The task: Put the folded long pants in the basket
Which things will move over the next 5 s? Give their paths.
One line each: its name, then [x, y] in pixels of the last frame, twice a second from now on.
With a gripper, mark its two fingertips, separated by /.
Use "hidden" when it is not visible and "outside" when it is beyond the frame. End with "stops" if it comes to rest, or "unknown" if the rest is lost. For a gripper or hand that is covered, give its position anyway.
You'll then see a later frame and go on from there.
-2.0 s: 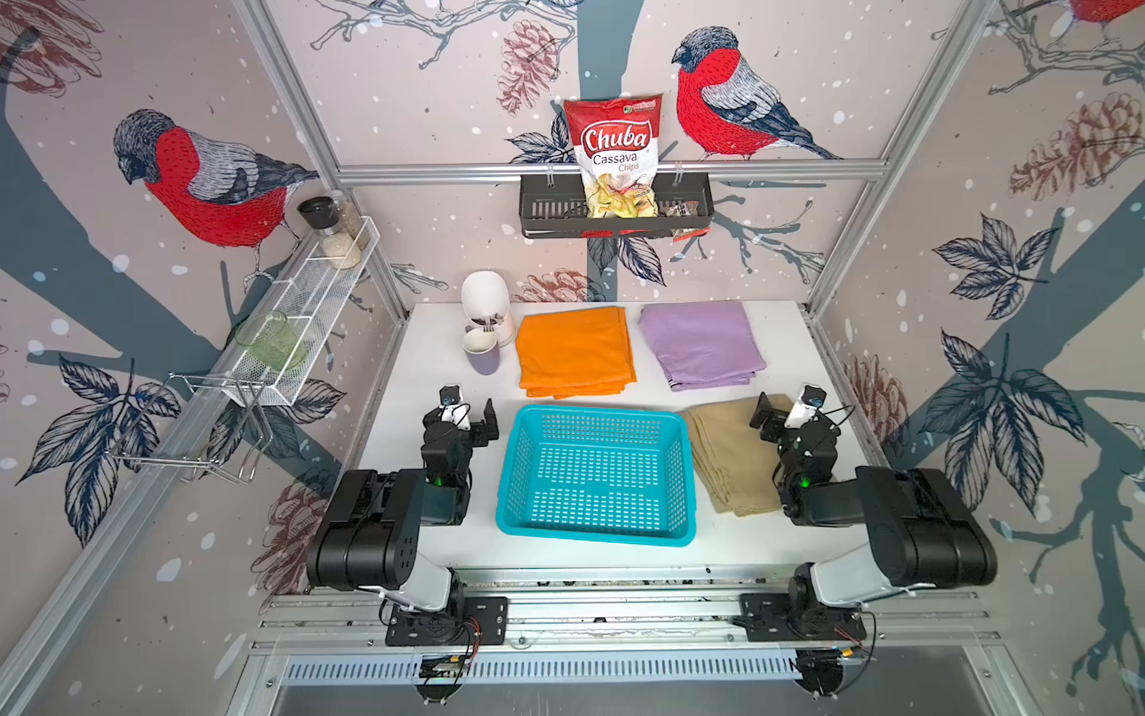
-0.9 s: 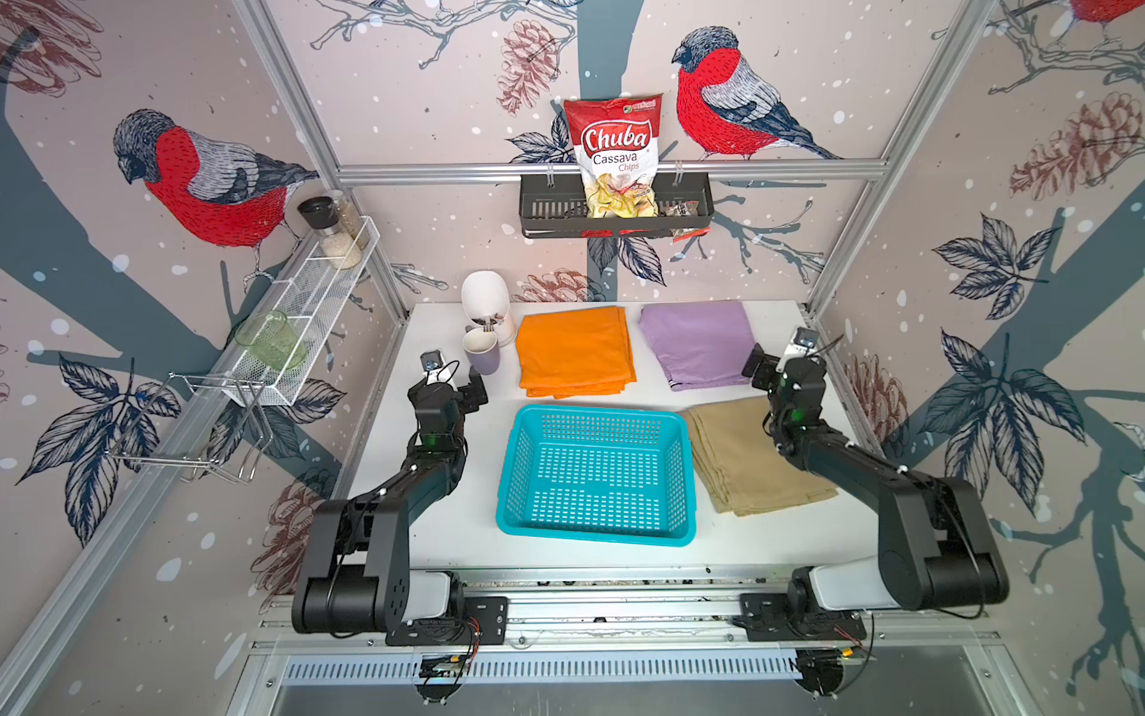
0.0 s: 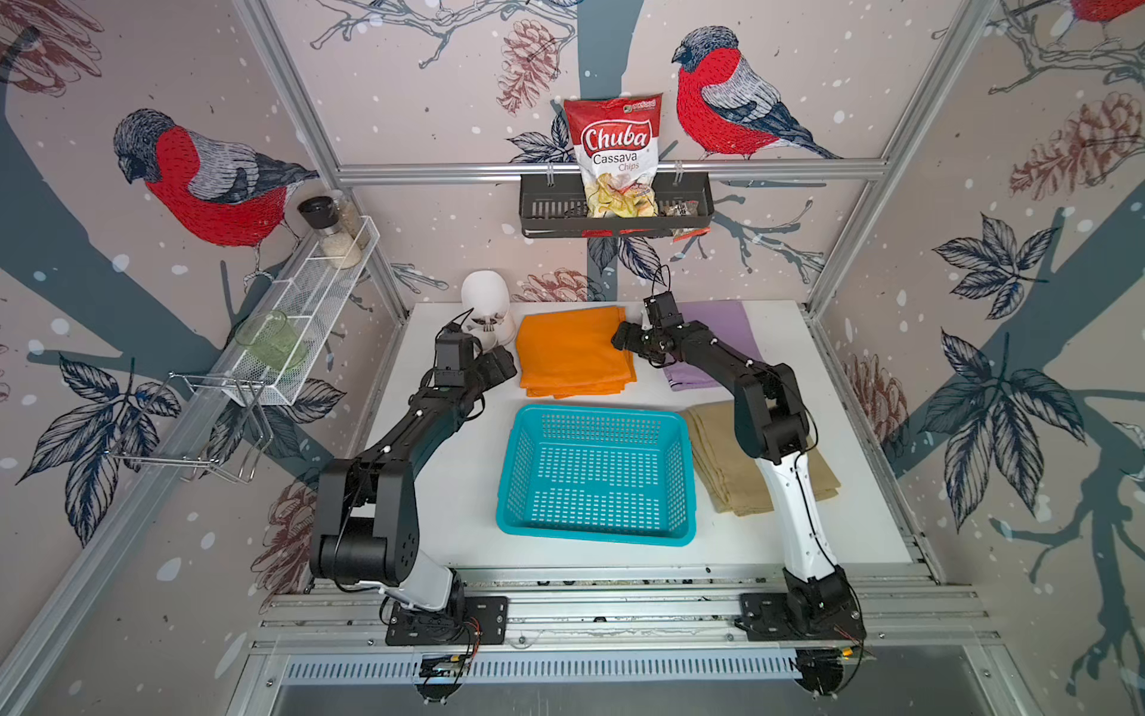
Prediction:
orange folded pants: [576, 351] [572, 351] [583, 360] [594, 365] [592, 363] [599, 344] [603, 336] [592, 317] [572, 322] [564, 399] [584, 443]
robot's left gripper: [477, 374]/[511, 356] [483, 381]/[516, 364] [505, 377]/[536, 362] [526, 389]/[548, 377] [552, 373]/[558, 369] [564, 328]/[568, 325] [560, 321]/[564, 319] [552, 312]/[556, 310] [537, 309]/[541, 306] [526, 377]/[531, 375] [545, 438]/[550, 436]
robot's right gripper: [612, 340]/[640, 350] [603, 346]/[617, 353] [620, 356]/[624, 358] [631, 368]/[636, 370] [626, 366]/[630, 368] [634, 333]/[638, 336] [638, 318]/[642, 320] [620, 292]/[625, 294] [587, 309]/[593, 312] [582, 387]/[587, 390] [615, 447]/[620, 451]

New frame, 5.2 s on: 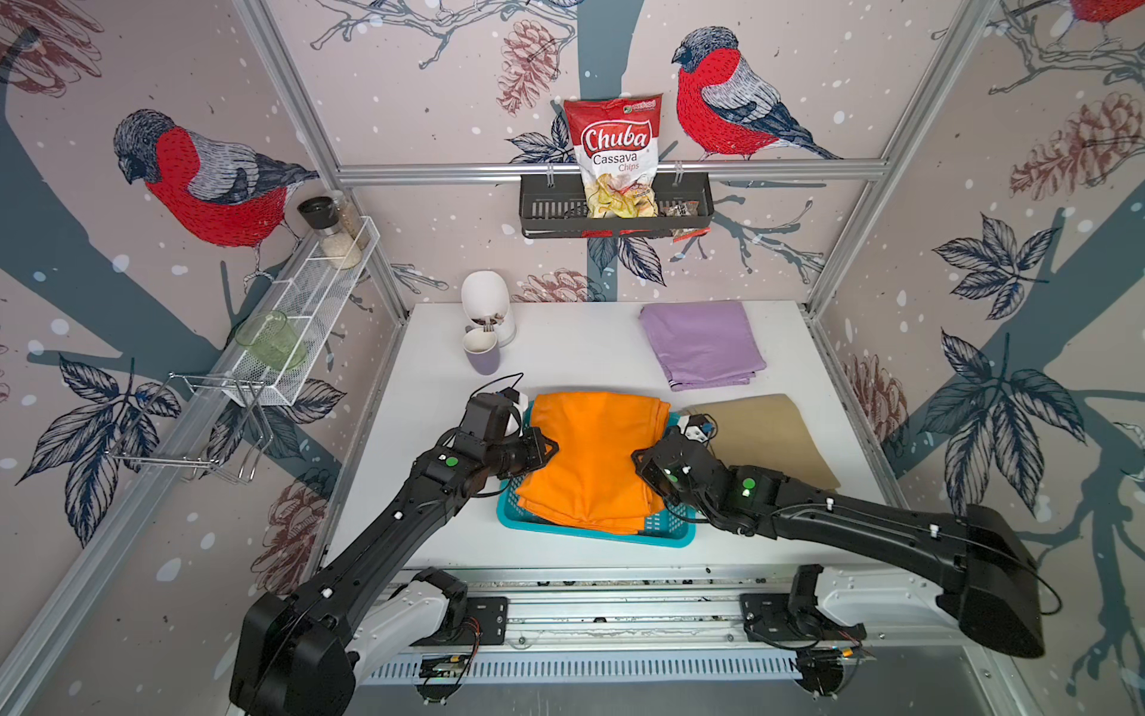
purple folded pants: [701, 344] [701, 344] [701, 344] [701, 344] [701, 344] [698, 344] [678, 344] [648, 349] [648, 349] [647, 346] [644, 330]
robot's left gripper: [552, 449]/[557, 447] [560, 469]/[565, 467] [539, 432]/[566, 424] [544, 394]/[572, 388] [593, 344]/[617, 337] [600, 344]/[622, 334] [579, 356]/[600, 344] [572, 344]/[593, 333] [577, 336]/[600, 327] [590, 344]/[611, 336] [617, 345]/[619, 344]
robot's right gripper: [634, 454]/[639, 459] [652, 469]/[657, 474] [644, 439]/[665, 458] [634, 413]/[662, 424] [693, 354]/[718, 369] [683, 326]/[706, 336] [647, 344]/[669, 352] [628, 342]/[651, 351] [681, 356]/[706, 374] [668, 348]/[688, 365] [665, 355]/[666, 355]

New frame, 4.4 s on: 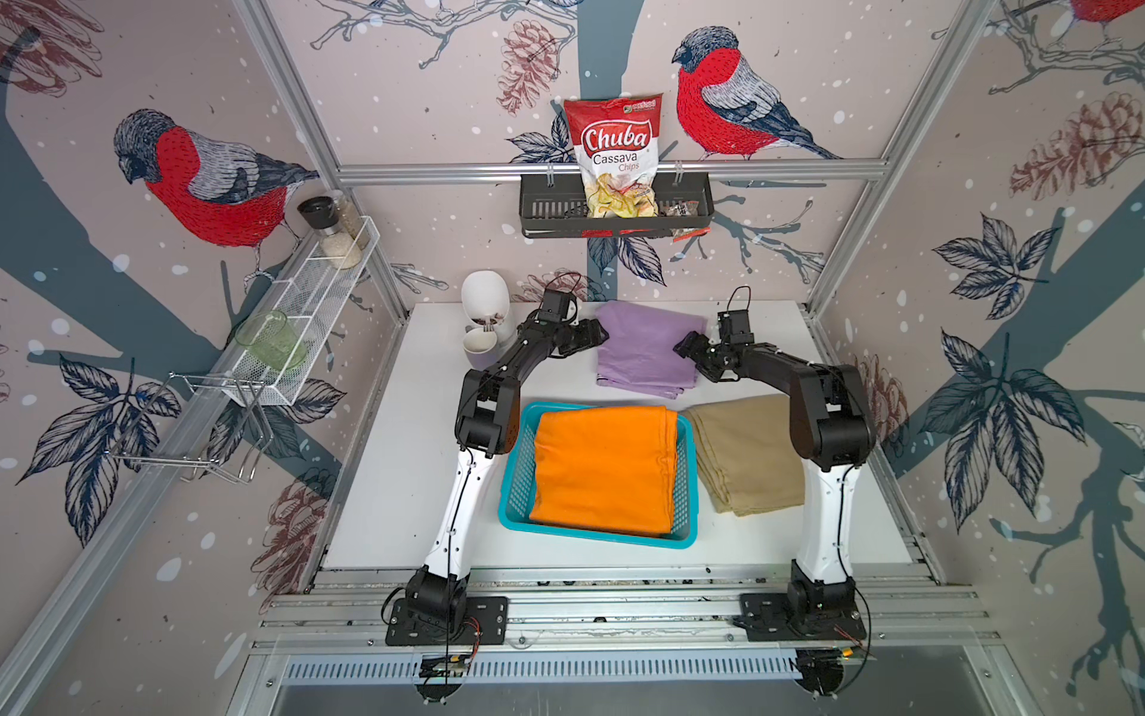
purple folded pants: [648, 349] [645, 333] [642, 318] [626, 340] [601, 386] [586, 449] [593, 466] [591, 468] stops
robot's left gripper: [586, 344]/[609, 336] [616, 346]/[619, 345] [617, 323]/[620, 321] [614, 290]/[617, 288] [579, 360]/[584, 358] [559, 443]/[564, 442] [556, 474]/[560, 473] [518, 439]/[556, 431] [519, 437]/[555, 431] [526, 461]/[559, 452] [518, 450]/[553, 442]
robot's right gripper: [673, 350]/[694, 368] [663, 353]/[669, 358] [663, 331]/[665, 334] [664, 302]/[667, 305] [626, 366]/[630, 368] [607, 452]/[613, 453] [631, 479]/[635, 481] [634, 450]/[662, 464] [600, 445]/[625, 452] [579, 490]/[591, 491] [588, 497]/[595, 499]

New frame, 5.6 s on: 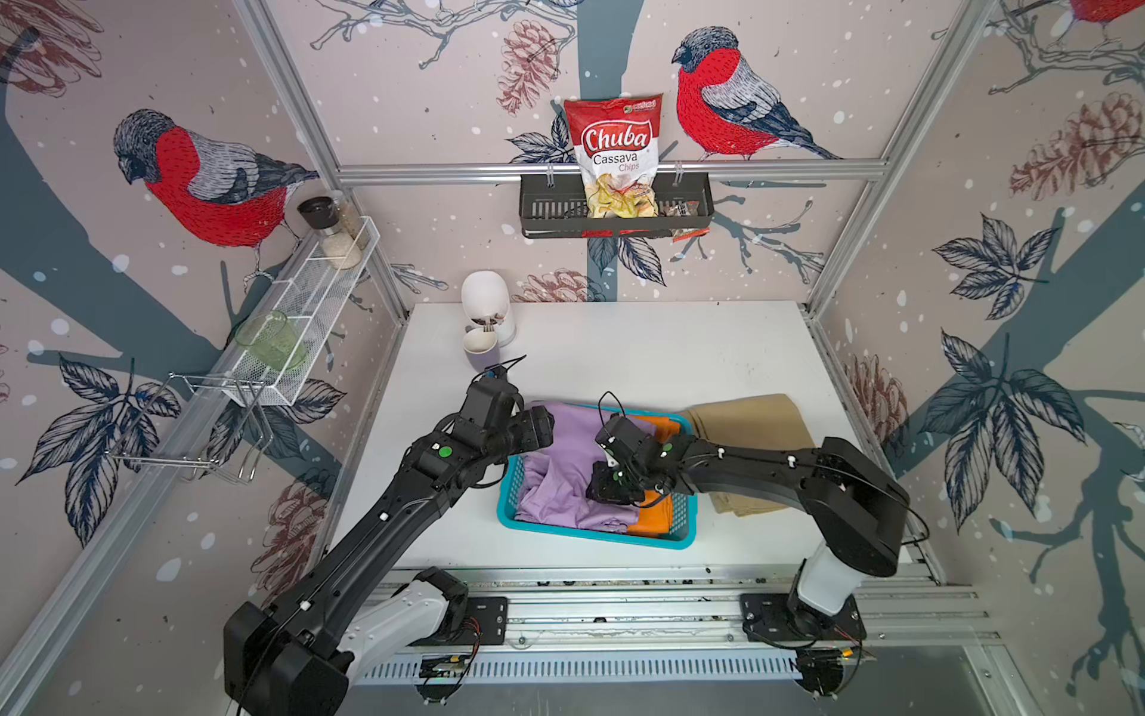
khaki folded pants: [757, 455] [757, 455] [757, 455] [757, 455] [755, 451] [740, 425] [725, 399] [686, 362] [680, 360] [674, 359] [663, 353]
robot's left gripper: [515, 427]/[551, 419] [544, 382]/[573, 376] [504, 396]/[506, 395] [490, 394]/[496, 391] [496, 371]/[511, 365] [568, 346]/[586, 339] [591, 351]/[610, 341] [604, 350]/[623, 339] [614, 361]/[634, 349] [625, 364]/[645, 352] [635, 356]/[639, 354]
robot's right gripper: [587, 493]/[597, 494] [611, 431]/[621, 433] [541, 474]/[542, 474] [546, 461]/[551, 460] [667, 366]/[691, 372] [732, 432]/[756, 449] [698, 385]/[716, 399] [646, 345]/[664, 356] [707, 346]/[731, 364] [687, 360]/[706, 371] [682, 366]/[684, 367]

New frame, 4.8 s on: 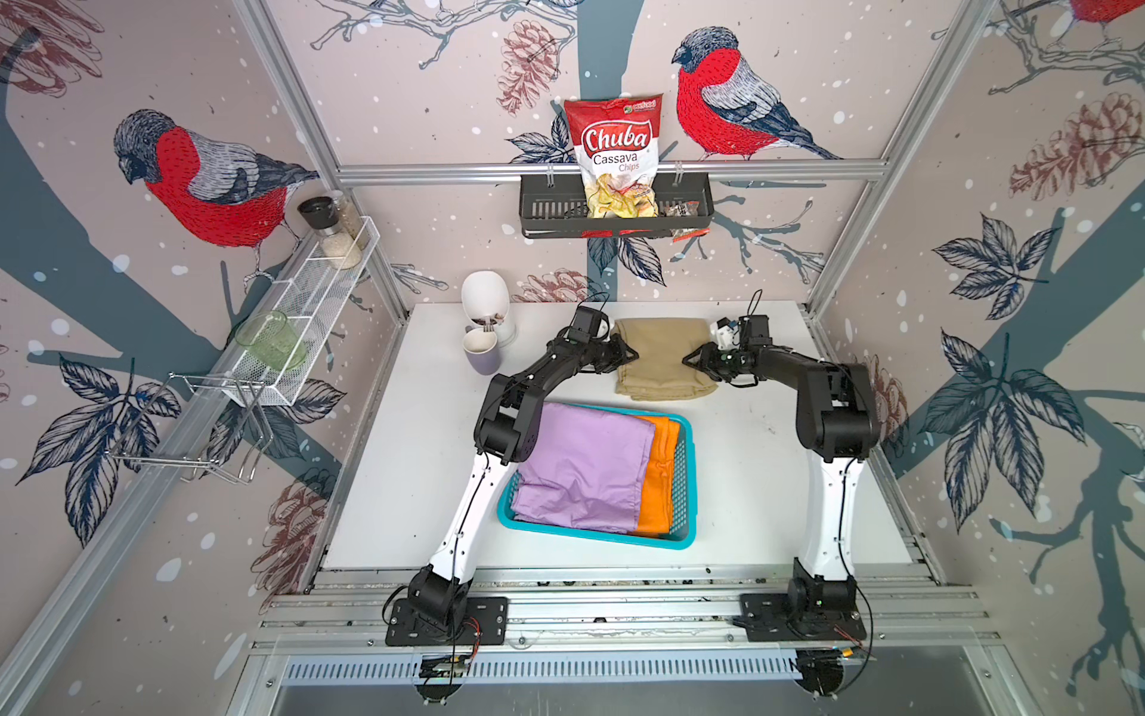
khaki folded pants: [664, 358] [661, 346] [638, 354] [609, 371] [574, 453] [584, 456] stops
robot's left gripper: [633, 360]/[638, 356] [636, 342]/[640, 339] [634, 294]/[638, 291] [590, 354]/[596, 352] [552, 433]/[558, 432] [550, 451]/[556, 450] [505, 391]/[546, 384] [440, 398]/[485, 392] [435, 413]/[477, 406] [444, 410]/[485, 405] [445, 405]/[487, 401]
robot's right gripper: [682, 364]/[690, 369] [680, 355]/[683, 358] [682, 310]/[685, 313] [626, 373]/[632, 374] [598, 461]/[605, 462] [621, 467]/[627, 470] [668, 392]/[697, 410] [750, 393]/[791, 406] [744, 403]/[787, 410] [732, 391]/[776, 393] [763, 404]/[806, 414]

